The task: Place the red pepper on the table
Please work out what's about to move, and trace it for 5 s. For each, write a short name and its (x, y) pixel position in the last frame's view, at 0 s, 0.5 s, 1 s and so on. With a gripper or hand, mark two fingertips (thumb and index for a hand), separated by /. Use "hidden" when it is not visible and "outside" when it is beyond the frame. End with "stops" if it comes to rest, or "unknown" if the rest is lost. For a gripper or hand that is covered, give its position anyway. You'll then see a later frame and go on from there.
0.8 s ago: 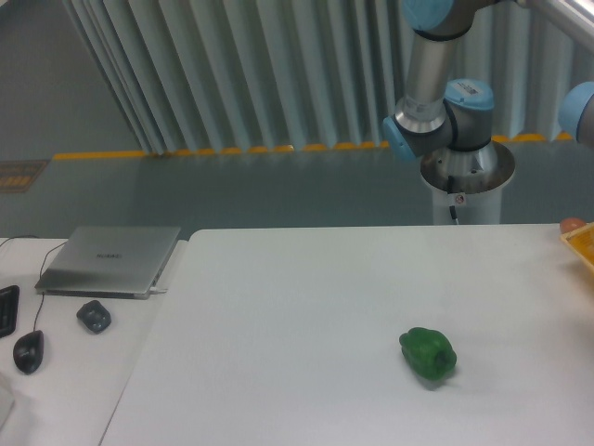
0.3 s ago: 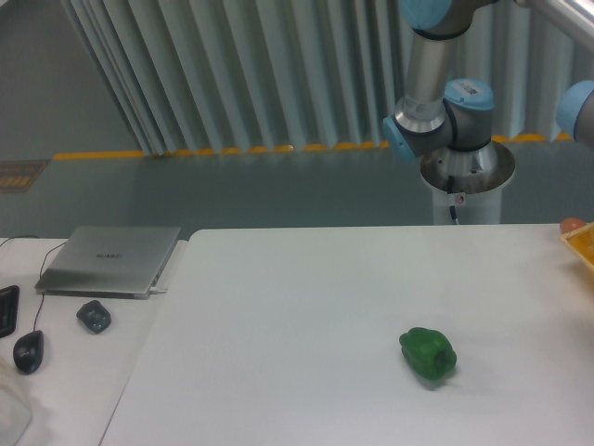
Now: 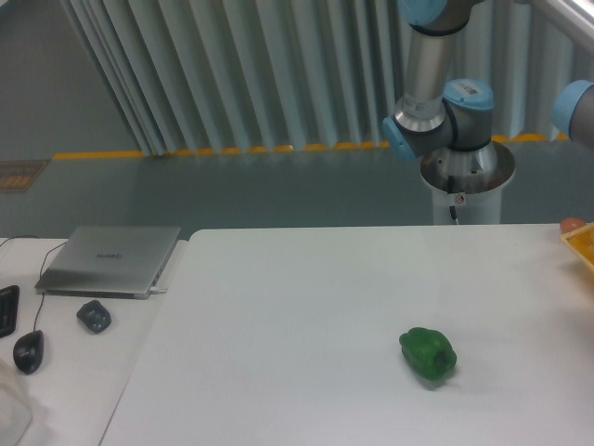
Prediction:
human hand: outside outside outside outside (4, 338)/(25, 326) (8, 329)/(27, 319) stops

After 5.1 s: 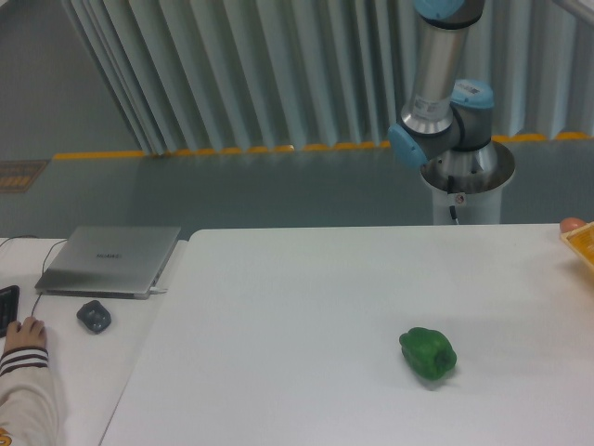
red bell pepper: hidden (592, 293) (572, 304) (539, 323) (519, 337) (510, 347) (511, 355) (523, 350) (527, 346) stops
gripper: outside outside outside/(584, 290) (558, 337)/(543, 309) (538, 354)/(523, 325) (534, 359)/(519, 331) (533, 364)/(516, 332) (539, 359)/(517, 319) (580, 327)/(549, 291) outside/(575, 248) (590, 281)/(565, 241)

